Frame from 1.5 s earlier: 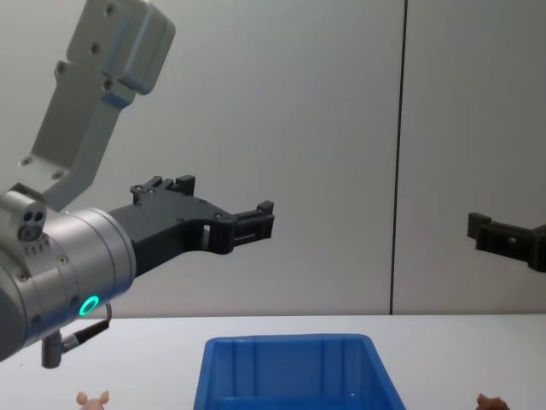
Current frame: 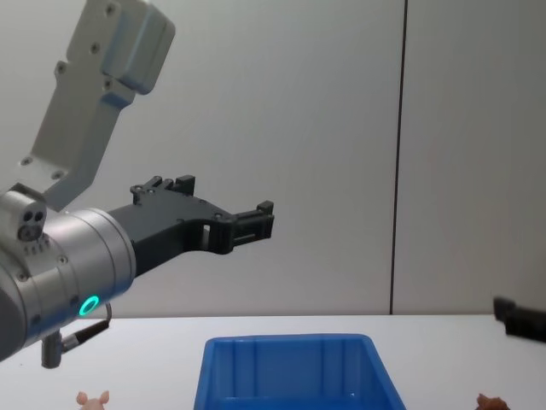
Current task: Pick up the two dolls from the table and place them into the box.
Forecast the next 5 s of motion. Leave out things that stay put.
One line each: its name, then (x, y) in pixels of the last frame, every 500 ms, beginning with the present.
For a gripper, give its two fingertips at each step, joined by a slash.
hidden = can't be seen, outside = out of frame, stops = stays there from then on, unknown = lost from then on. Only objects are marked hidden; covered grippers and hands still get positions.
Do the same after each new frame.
blue toy figure: hidden hidden hidden hidden hidden hidden hidden (441, 305) (338, 312) (292, 382) (241, 405)
right gripper: (500, 307)/(544, 269) outside outside outside outside outside outside (410, 315)/(457, 295) (305, 325)/(343, 296) (307, 323)/(361, 279) (357, 336)/(415, 292)

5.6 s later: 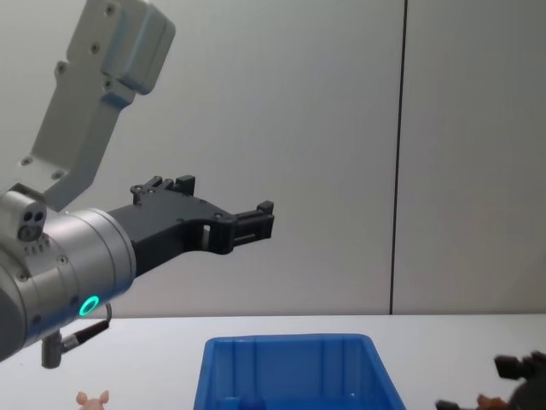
brown toy lion: (492, 404) (492, 404) (486, 404) (469, 398) (459, 374) (380, 379) (301, 383) (275, 397) stops
left gripper: (188, 182)/(267, 208) (188, 182)/(267, 208) (188, 182)/(267, 208) (188, 182)/(267, 208) (188, 182)/(267, 208) (188, 182)/(267, 208) (188, 182)/(267, 208) (188, 182)/(267, 208) (188, 182)/(267, 208) (157, 213)/(238, 238) (106, 264)/(191, 289)
right gripper: (441, 407)/(501, 365) outside outside outside (456, 386)/(483, 362) (392, 352)/(428, 324) (327, 318)/(373, 287) (325, 301)/(382, 264) (392, 313)/(449, 273) (429, 325)/(485, 284) (443, 330)/(498, 289)

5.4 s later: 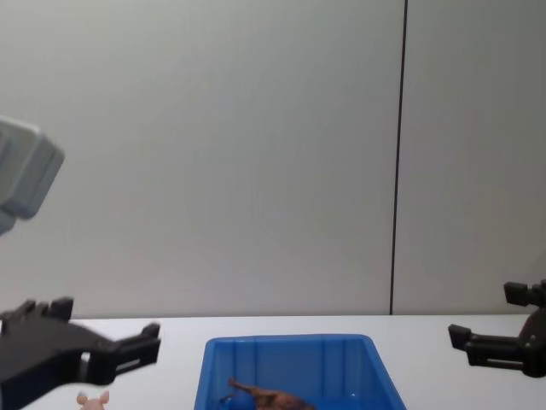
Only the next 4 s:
pink toy pig: (92, 403) (92, 403) (92, 403) (94, 403) (103, 402) (109, 398) (161, 332) (236, 358) (248, 357)
left gripper: (65, 305)/(153, 330) outside outside outside outside outside (136, 337)/(173, 347) (211, 271)/(263, 292) (233, 242)/(305, 271)

